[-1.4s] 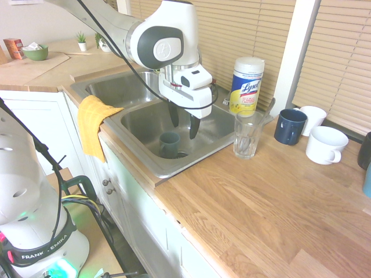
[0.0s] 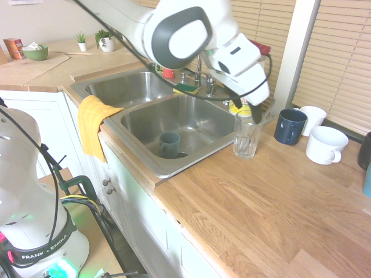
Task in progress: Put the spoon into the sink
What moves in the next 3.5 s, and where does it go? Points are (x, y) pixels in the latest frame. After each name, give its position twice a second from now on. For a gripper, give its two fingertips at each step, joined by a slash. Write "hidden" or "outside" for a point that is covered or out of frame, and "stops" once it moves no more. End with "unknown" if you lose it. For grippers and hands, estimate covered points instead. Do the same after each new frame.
metal spoon: (256, 127) (256, 127) (256, 127) (256, 127) (256, 127) (259, 126) (264, 109) (252, 76)
robot gripper: (239, 108)/(257, 124) (255, 103)/(274, 117) (257, 107)/(276, 119) (262, 111)/(274, 120) (266, 114)/(273, 119) (271, 114)/(275, 117) (271, 96)/(275, 98) (255, 50)/(260, 53)

